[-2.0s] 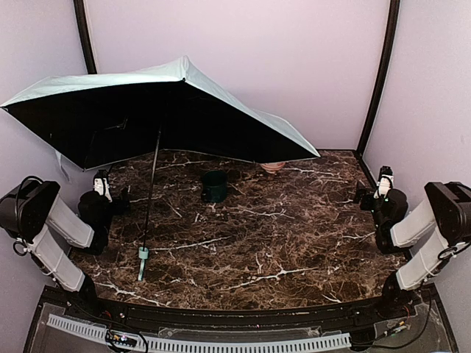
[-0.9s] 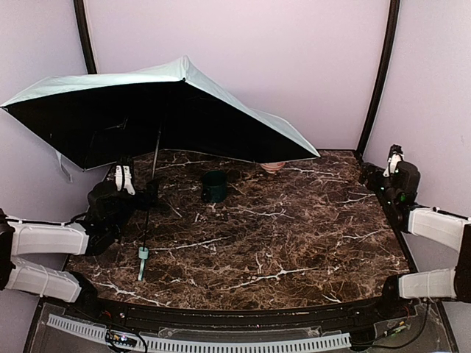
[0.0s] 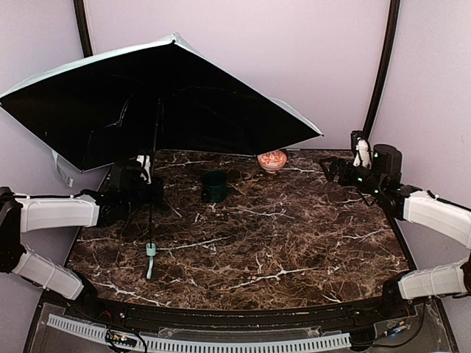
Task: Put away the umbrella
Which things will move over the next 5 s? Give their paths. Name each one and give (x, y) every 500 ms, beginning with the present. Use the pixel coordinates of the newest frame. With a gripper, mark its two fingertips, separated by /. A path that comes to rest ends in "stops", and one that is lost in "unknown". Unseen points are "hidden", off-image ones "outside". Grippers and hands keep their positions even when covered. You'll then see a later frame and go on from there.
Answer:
mint green folding umbrella: (158, 114) (167, 67) (233, 88) (241, 89) (242, 87) (243, 88) (243, 88) (245, 102) (258, 145) (249, 164) (246, 145)
robot's left gripper: (161, 181)/(162, 181) (178, 134)/(180, 134) (235, 164)/(237, 164) (252, 174)/(254, 175) (255, 176)/(257, 177) (257, 176)/(258, 177) (258, 178)/(259, 179) (257, 183)/(259, 184) (258, 189)/(266, 198) (260, 198)/(268, 209) (266, 206)/(267, 207)
robot's right gripper: (321, 161)/(343, 164) (289, 168)/(307, 161) (264, 105)/(274, 104) (260, 75)/(272, 82) (252, 78)/(265, 82) (257, 72)/(268, 75) (260, 71)/(264, 72) (261, 78)/(264, 79) (261, 80)/(264, 80) (273, 51)/(273, 52) (274, 55)/(276, 57)

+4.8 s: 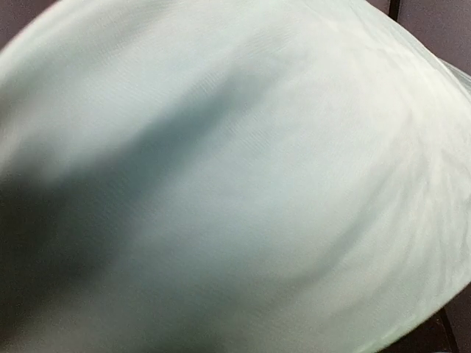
mint green folding umbrella: (243, 169) (254, 95) (252, 101) (252, 103) (253, 106) (259, 110) (295, 155) (296, 153) (301, 146) (311, 145) (333, 122)
robot's left gripper: (267, 208)/(267, 209) (263, 205)/(264, 206) (262, 207)/(263, 208) (258, 205)/(260, 206) (258, 206)/(259, 207) (258, 207)/(260, 208) (256, 204)/(257, 205) (258, 212)/(259, 214) (260, 220)/(261, 221) (268, 200)/(273, 211) (247, 209)/(251, 240)
robot's right gripper: (277, 44)/(277, 45) (273, 73)/(281, 74) (267, 64)/(278, 66) (262, 75)/(275, 76) (265, 72)/(284, 73) (271, 69)/(280, 70) (266, 81)/(272, 81) (266, 113)/(272, 113) (274, 126)/(279, 126) (305, 126)/(311, 126) (344, 71)/(351, 73)

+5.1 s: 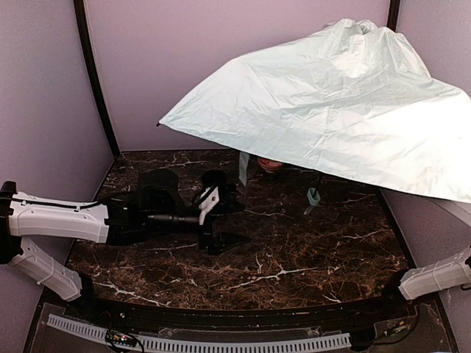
mint green folding umbrella: (337, 116) (307, 165) (274, 215) (284, 186) (296, 155) (316, 173) (302, 186) (271, 219) (258, 245) (258, 249) (258, 249)
robot's left gripper: (244, 207)/(250, 237) (175, 162)/(197, 168) (166, 167)/(189, 171) (175, 163)/(197, 170) (167, 155)/(189, 162) (177, 152)/(197, 163) (241, 206)/(252, 224) (259, 204)/(270, 226) (218, 222)/(232, 245) (206, 214)/(223, 237) (224, 253)/(229, 278)
robot's right gripper: (349, 63)/(356, 65) (346, 51)/(353, 51) (304, 218)/(309, 215) (305, 175)/(310, 173) (318, 130)/(324, 127) (337, 116)/(341, 111) (324, 158)/(327, 152) (294, 188)/(296, 182) (279, 235)/(283, 225) (290, 203)/(304, 181) (267, 198)/(283, 189)

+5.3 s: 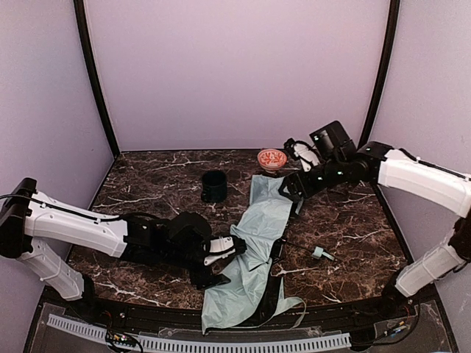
mint green folding umbrella: (258, 250) (253, 245) (248, 239) (249, 194) (253, 137) (250, 116) (246, 110) (245, 111) (245, 113) (275, 143) (280, 147)
robot's left gripper: (222, 254)/(229, 280) (220, 246)/(231, 272) (219, 240)/(231, 265) (207, 205)/(219, 229) (199, 211)/(212, 240) (223, 216)/(237, 248) (226, 204)/(239, 222) (225, 210)/(234, 226) (232, 214)/(242, 231) (212, 213)/(212, 213) (218, 242)/(218, 242)
robot's right gripper: (280, 192)/(301, 181) (289, 245)/(310, 233) (287, 241)/(290, 238) (289, 176)/(290, 175) (311, 115)/(312, 114) (315, 101)/(316, 100) (314, 94)/(315, 93) (315, 94)/(315, 93) (315, 94)/(315, 93) (332, 118)/(332, 116) (340, 125)/(341, 123)

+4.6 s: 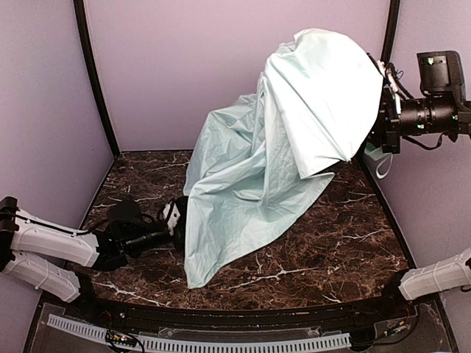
mint green folding umbrella: (283, 151) (280, 146) (287, 132) (322, 146) (283, 198) (281, 207) (280, 214) (257, 225) (251, 235) (252, 235) (253, 247)
robot's left gripper: (209, 216)/(209, 216) (219, 250)/(219, 251) (203, 256)/(203, 257) (201, 219)/(201, 220) (229, 176)/(229, 176) (247, 180)/(247, 181) (252, 184)/(252, 184) (252, 198)/(253, 201) (232, 188)/(242, 212) (225, 178)/(236, 205) (218, 195)/(225, 225)
robot's right gripper: (336, 125)/(336, 123) (342, 119)/(344, 117) (339, 113)/(340, 111) (366, 122)/(367, 120) (315, 188)/(314, 186) (299, 224)/(298, 222) (317, 207)/(317, 205) (289, 214)/(289, 212) (278, 241)/(278, 238) (281, 243)/(286, 231) (289, 184)/(306, 166)

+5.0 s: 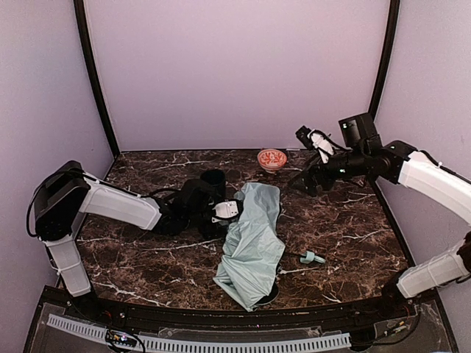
mint green folding umbrella: (253, 247) (253, 247) (252, 249) (251, 251) (249, 253) (249, 253) (249, 253) (249, 253) (247, 255) (244, 255) (248, 234)
robot's left gripper: (218, 195)/(225, 225) (207, 168)/(223, 196) (234, 193)/(250, 211) (223, 219)/(236, 237) (216, 197)/(231, 216) (220, 191)/(232, 207) (241, 251)/(231, 287) (243, 222)/(242, 259) (245, 229)/(250, 256) (241, 239)/(244, 264) (249, 236)/(249, 239)
robot's right gripper: (289, 184)/(306, 166) (272, 186)/(290, 186) (256, 203)/(257, 203) (259, 225)/(261, 225) (274, 199)/(291, 195) (278, 216)/(297, 211) (280, 245)/(300, 238) (298, 238)/(321, 238) (297, 253)/(311, 255) (288, 256)/(302, 258) (294, 237)/(307, 237)

